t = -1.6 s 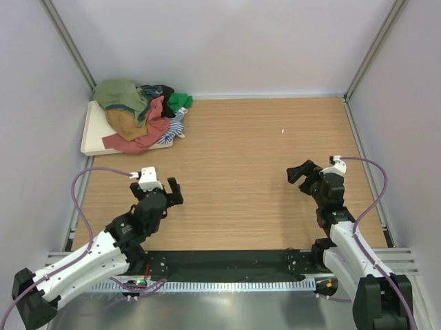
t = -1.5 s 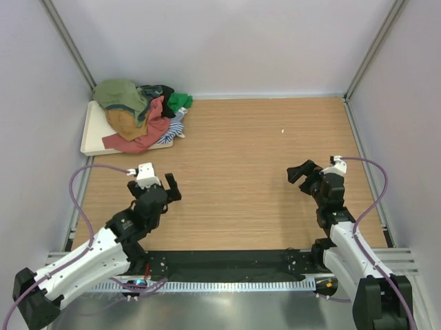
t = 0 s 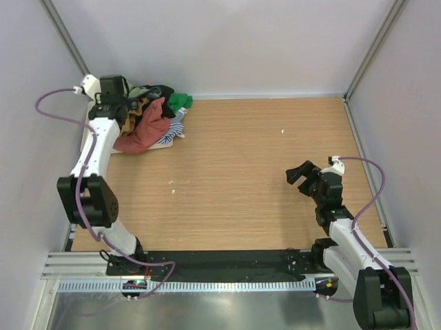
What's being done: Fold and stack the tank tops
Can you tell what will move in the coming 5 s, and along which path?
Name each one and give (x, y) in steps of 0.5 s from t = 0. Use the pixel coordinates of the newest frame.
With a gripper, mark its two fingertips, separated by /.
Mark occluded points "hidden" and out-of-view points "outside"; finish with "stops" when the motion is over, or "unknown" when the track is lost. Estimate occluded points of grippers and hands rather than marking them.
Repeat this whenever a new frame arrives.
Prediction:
olive green tank top with navy trim: (125, 93) (111, 111) (97, 129) (167, 168) (202, 187) (205, 189) (205, 189) (209, 188) (220, 186) (226, 184) (228, 184)
mustard brown tank top: (129, 120) (129, 123) (129, 126) (126, 133) stops
robot's left gripper: (123, 106)/(123, 106) (109, 74)/(109, 74) (50, 52)/(51, 52) (235, 60)/(235, 60) (251, 131)/(277, 134) (167, 175)/(191, 171) (148, 191)/(171, 185) (152, 193)/(175, 189) (159, 193)/(182, 190) stops
robot's right gripper: (288, 171)/(305, 180) (287, 171)/(304, 181) (287, 172)/(304, 181) (287, 172)/(303, 182) (288, 170)/(303, 178) (252, 162)/(262, 164) (230, 166)/(239, 167) (235, 166)/(235, 166) (265, 157)/(271, 159) (258, 158)/(268, 161) (265, 154)/(276, 156)

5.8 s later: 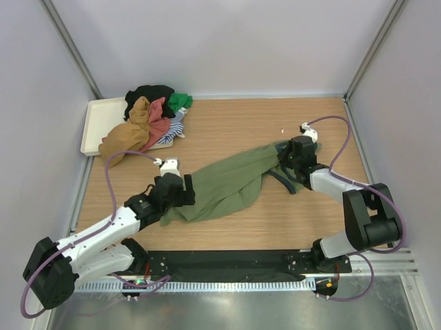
robot's left gripper: (175, 194)/(194, 193) (188, 213)/(197, 212) (185, 219)/(196, 219) (191, 210)/(191, 210) (187, 212)/(195, 211) (193, 209)/(193, 209) (181, 185)/(181, 185) (178, 181)/(188, 178) (178, 198)/(187, 195) (183, 197)/(186, 196) (182, 190)/(188, 188)

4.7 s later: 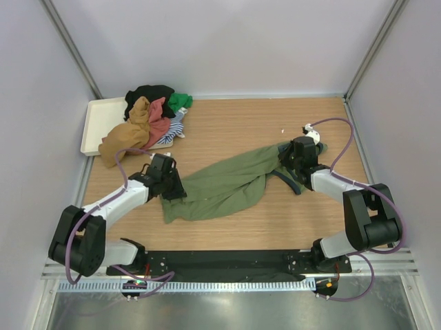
olive green tank top with navy trim: (237, 181) (237, 181) (237, 181) (233, 176) (229, 172) (234, 184) (240, 185) (240, 185) (240, 185) (238, 180) (231, 163)
robot's left gripper: (184, 195)/(186, 194) (183, 190)/(188, 188) (187, 192)/(187, 191) (182, 162)/(182, 162) (162, 137)/(162, 137) (167, 181)/(167, 181) (172, 193)/(172, 193) (172, 193)/(172, 192) (172, 193)/(172, 193) (172, 193)/(172, 193) (171, 177)/(172, 177)
robot's right gripper: (280, 156)/(281, 156) (280, 156)/(281, 156) (280, 156)/(281, 156) (281, 152)/(281, 152) (284, 131)/(284, 131) (278, 184)/(280, 185) (274, 193)/(280, 196) (280, 195)/(282, 197) (279, 199)/(282, 201) (276, 196)/(280, 199) (279, 170)/(279, 171)

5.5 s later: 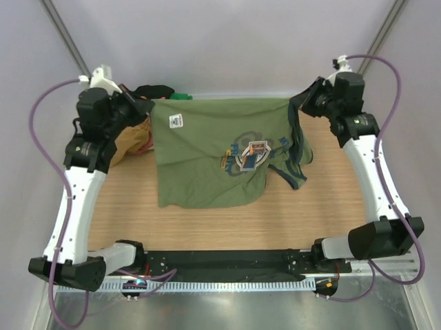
olive green tank top with navy trim: (225, 148) (234, 153) (241, 187) (218, 122) (254, 171) (245, 178) (234, 181) (235, 172) (239, 169) (240, 168) (243, 168)
robot's left gripper: (153, 102)/(153, 102) (85, 158)/(85, 158) (133, 106)/(133, 105) (130, 82)/(130, 82) (78, 149)/(78, 149) (150, 109)/(150, 109) (179, 134)/(179, 134) (174, 110)/(188, 100) (190, 140)/(207, 135) (176, 178)/(194, 173) (174, 190)/(191, 184)
robot's right gripper: (292, 100)/(292, 100) (365, 141)/(365, 141) (329, 94)/(329, 94) (315, 75)/(315, 75) (364, 131)/(364, 131) (307, 112)/(307, 112) (285, 135)/(285, 135) (282, 103)/(294, 113) (305, 140)/(317, 149) (312, 162)/(318, 169) (326, 135)/(327, 136)

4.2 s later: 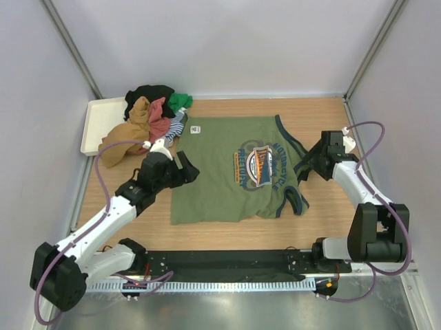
olive green tank top with navy trim: (239, 168) (242, 168) (243, 168) (245, 168) (245, 168) (245, 168) (247, 169) (249, 169) stops
robot's left gripper: (181, 175)/(198, 170) (175, 182)/(193, 178) (173, 193)/(190, 188) (168, 191)/(186, 185) (163, 190)/(181, 185) (166, 196)/(184, 191) (168, 201)/(186, 196) (168, 201)/(186, 195) (167, 204)/(185, 197) (176, 217)/(185, 212) (177, 226)/(185, 221)
robot's right gripper: (307, 161)/(319, 172) (319, 157)/(319, 157) (321, 122)/(333, 137) (325, 156)/(337, 169) (316, 188)/(327, 202) (318, 190)/(326, 204) (339, 201)/(339, 201) (346, 181)/(356, 198) (341, 175)/(352, 195) (332, 176)/(341, 195) (328, 178)/(337, 197)

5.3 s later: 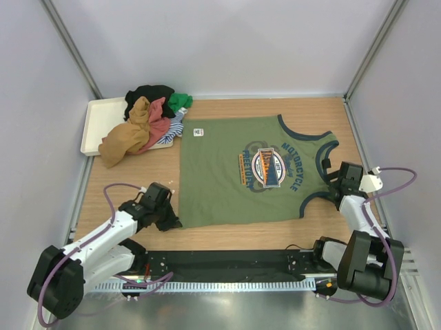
olive green tank top with navy trim: (251, 171) (249, 169) (254, 171) (256, 172) (256, 172) (256, 172) (256, 172) (256, 171) (257, 168) (258, 163) (258, 161)
robot's left gripper: (180, 225)/(181, 225) (174, 214)/(174, 214) (172, 211)/(172, 211) (175, 213)/(175, 213) (176, 212)/(176, 212) (175, 212)/(176, 212) (176, 211)/(176, 211) (176, 210)/(176, 210) (178, 197)/(178, 196) (181, 183)/(181, 183) (180, 172)/(180, 171)
robot's right gripper: (331, 180)/(340, 199) (332, 182)/(340, 202) (349, 184)/(357, 206) (342, 185)/(351, 205) (319, 180)/(335, 199) (293, 201)/(308, 212) (290, 218)/(301, 226) (295, 217)/(295, 217) (292, 195)/(292, 195) (295, 182)/(295, 182) (295, 169)/(295, 169)

